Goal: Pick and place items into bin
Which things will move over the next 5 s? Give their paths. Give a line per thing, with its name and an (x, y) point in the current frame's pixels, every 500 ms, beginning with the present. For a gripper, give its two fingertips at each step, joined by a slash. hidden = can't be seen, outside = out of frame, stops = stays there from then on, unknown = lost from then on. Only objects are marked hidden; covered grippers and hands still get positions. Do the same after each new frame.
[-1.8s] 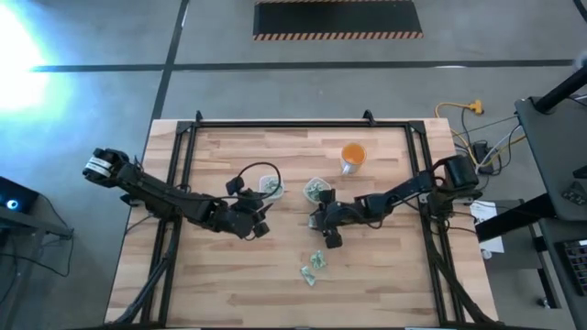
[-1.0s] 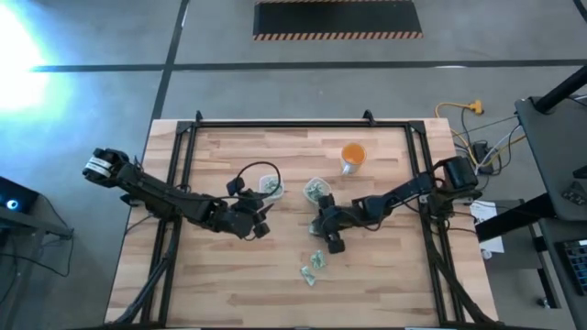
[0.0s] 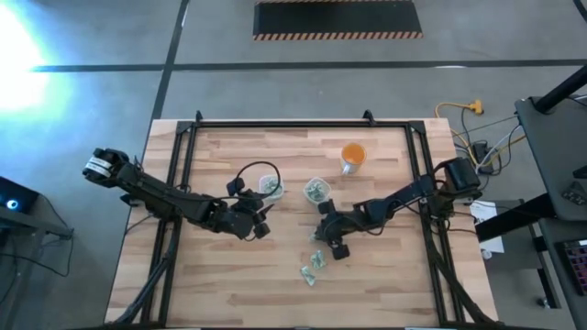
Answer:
green candy packet: (316, 237) (316, 220) (317, 203) (318, 190) stops
robot's left gripper: (268, 195)/(273, 203) (268, 195)/(272, 203) (268, 195)/(273, 203) (268, 195)/(273, 203) (269, 196)/(273, 204) (271, 199)/(276, 207) (303, 250)/(301, 260) (312, 268)/(309, 278) (308, 268)/(305, 277) (307, 265)/(306, 268) (306, 262)/(306, 262)
robot's right gripper: (317, 238)/(316, 234) (316, 235)/(316, 234) (318, 197)/(318, 196) (318, 188)/(318, 187) (317, 193)/(317, 188) (319, 197)/(320, 188) (338, 228)/(336, 220) (346, 234)/(343, 227) stops

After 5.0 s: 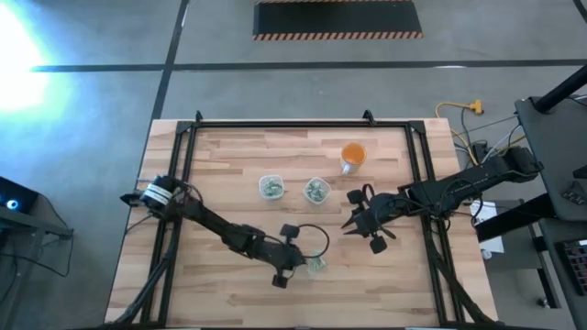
green candy packet: (311, 265) (278, 209) (273, 189) stops
robot's left gripper: (306, 262)/(306, 262) (284, 204)/(284, 204) (260, 178)/(260, 179) (262, 181)/(262, 182) (269, 181)/(269, 182) (266, 179)/(268, 183) (269, 177)/(271, 182) (271, 184)/(273, 189) (274, 181)/(276, 186) (287, 196)/(288, 202) (297, 237)/(296, 243)

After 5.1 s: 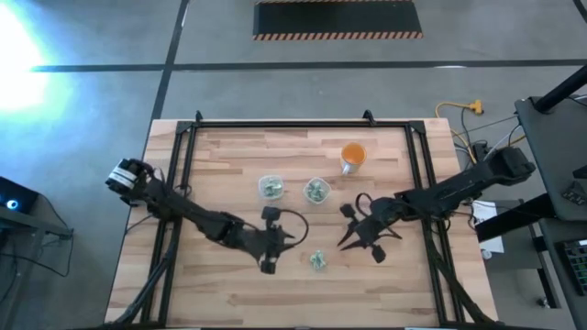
green candy packet: (319, 258) (319, 258) (319, 258) (319, 258) (320, 258) (318, 230) (316, 189) stops
robot's left gripper: (295, 237)/(294, 244) (284, 236)/(285, 242) stops
robot's right gripper: (341, 248)/(339, 245) (331, 270)/(328, 266) (325, 270)/(319, 260) (324, 267)/(319, 259) (321, 262)/(320, 260) (316, 235)/(316, 234) (314, 190)/(314, 190) (315, 190)/(315, 189) (314, 192)/(314, 191) (314, 195)/(314, 189) (318, 192)/(319, 185)

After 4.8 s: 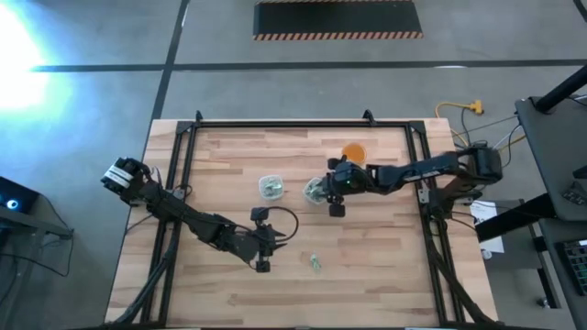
green candy packet: (316, 262) (316, 262) (316, 262) (316, 262) (316, 262) (316, 262) (313, 254) (296, 222) (283, 200) (277, 193) (272, 186)
robot's left gripper: (285, 236)/(286, 242) (295, 242)/(295, 249) (315, 260)/(314, 266) (315, 255)/(314, 261) (314, 255)/(313, 261) (313, 256)/(313, 259) (314, 256)/(314, 256) (298, 217)/(298, 217) (268, 189)/(268, 189) (260, 186)/(260, 186) (265, 186)/(265, 186)
robot's right gripper: (316, 195)/(316, 188) (326, 198)/(325, 192) (341, 229)/(338, 223) (344, 233)/(341, 228) stops

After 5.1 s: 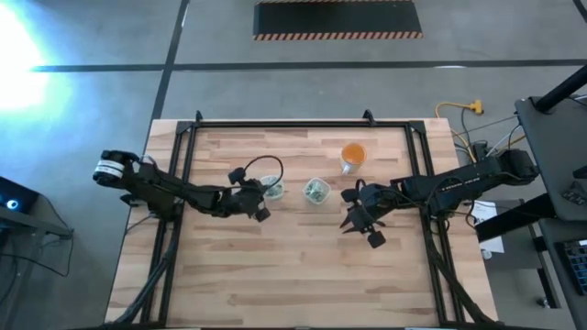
robot's left gripper: (266, 186)/(266, 186) (270, 184)/(271, 187) (273, 180)/(276, 186) (275, 183)/(278, 189) (274, 181)/(277, 186) (275, 176)/(278, 182) (272, 175)/(274, 183) (255, 183)/(256, 191) (244, 185)/(244, 193) (237, 190)/(237, 198) (232, 194)/(231, 202)
robot's right gripper: (343, 232)/(341, 229) (343, 232)/(341, 229) (343, 232)/(341, 229) (342, 232)/(340, 229) (342, 232)/(340, 229) (340, 232)/(338, 229) (336, 228)/(335, 224) (366, 200)/(366, 196) (376, 198)/(376, 194) stops

